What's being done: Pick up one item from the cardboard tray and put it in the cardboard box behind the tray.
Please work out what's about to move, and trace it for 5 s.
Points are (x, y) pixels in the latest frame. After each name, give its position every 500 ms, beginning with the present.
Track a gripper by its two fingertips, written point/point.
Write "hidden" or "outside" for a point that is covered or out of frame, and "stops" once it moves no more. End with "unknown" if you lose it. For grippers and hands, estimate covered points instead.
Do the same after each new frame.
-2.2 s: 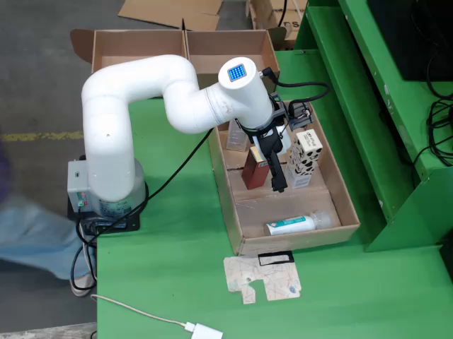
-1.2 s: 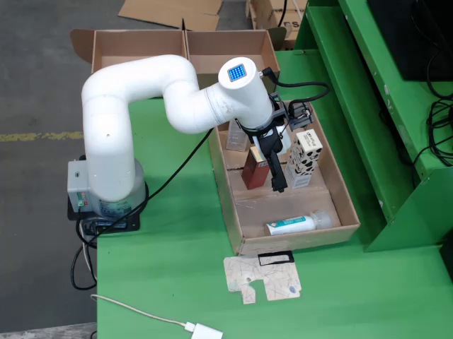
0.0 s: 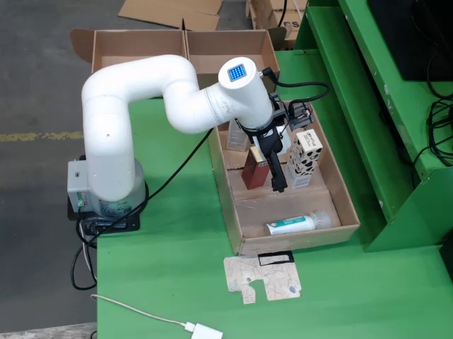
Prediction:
black two-finger gripper: (280, 191)/(266, 153) (280, 191)/(266, 153) (280, 191)/(266, 153) (280, 191)/(266, 153) (279, 189)/(265, 152) (272, 182)/(259, 144) (264, 173)/(252, 135) (259, 166)/(248, 128) (261, 160)/(250, 123) (269, 157)/(257, 119) (275, 156)/(263, 118)

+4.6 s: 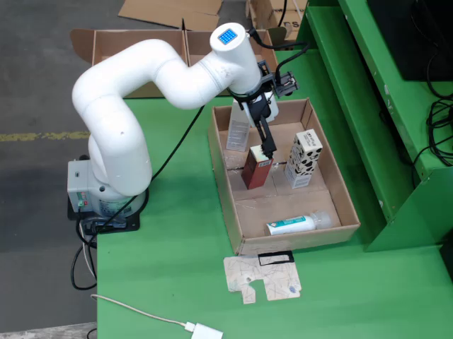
black two-finger gripper: (270, 156)/(258, 119) (276, 156)/(265, 118) (283, 155)/(271, 118) (288, 156)/(276, 118) (286, 161)/(273, 123) (283, 166)/(271, 129) (283, 167)/(271, 129) (285, 165)/(273, 128) (289, 164)/(277, 127) (292, 165)/(280, 128) (289, 173)/(277, 136)

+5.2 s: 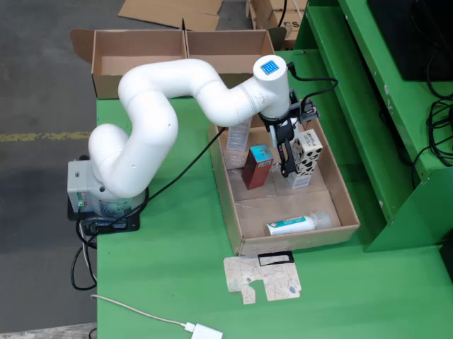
black two-finger gripper: (287, 176)/(275, 139) (286, 177)/(274, 140) (284, 178)/(272, 142) (283, 180)/(271, 143) (283, 182)/(271, 145) (281, 184)/(269, 148) (280, 187)/(268, 151) (277, 188)/(265, 151) stops

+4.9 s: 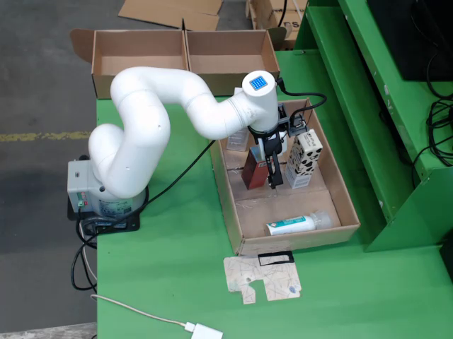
dark red carton: (257, 167) (257, 167) (258, 169) (258, 169) (258, 169) (258, 169) (256, 163) (255, 157) (257, 148) (256, 145) (255, 142)
black two-finger gripper: (274, 187)/(263, 150) (274, 186)/(263, 152) (271, 177)/(265, 159) (271, 177)/(265, 159) (271, 177)/(265, 159) (271, 177)/(265, 159) (269, 170)/(263, 152) (267, 164)/(262, 146) (270, 155)/(264, 137) (269, 151)/(264, 134) (268, 149)/(263, 131)

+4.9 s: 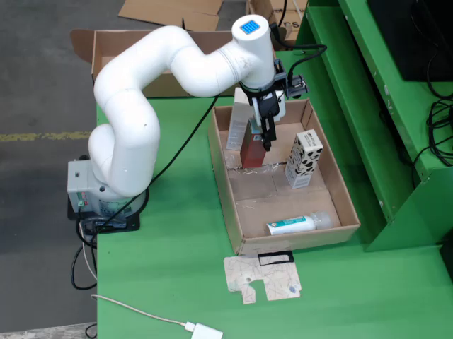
dark red carton: (255, 143) (255, 141) (261, 129) (269, 116) (273, 107) (261, 99) (255, 92) (253, 88) (245, 81) (237, 73) (229, 65)
black two-finger gripper: (268, 149)/(263, 131) (268, 147)/(263, 130) (273, 135)/(268, 118) (280, 120)/(274, 103) (283, 111)/(277, 94) (273, 100)/(266, 83) (267, 90)/(260, 75) (265, 86)/(258, 71) (256, 77)/(248, 63) (248, 68)/(238, 55) (240, 59)/(229, 47)

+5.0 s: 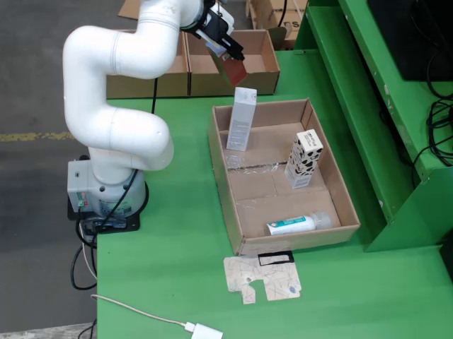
dark red carton: (229, 65) (207, 66) (207, 66) (202, 61) (195, 49) (192, 38) (202, 25) (214, 1) (218, 1) hidden hidden
black two-finger gripper: (240, 59)/(229, 47) (220, 58)/(206, 48) (220, 58)/(206, 48) (215, 54)/(201, 44) (208, 41)/(194, 32) (205, 28)/(190, 20) (211, 19)/(196, 12) outside outside outside outside

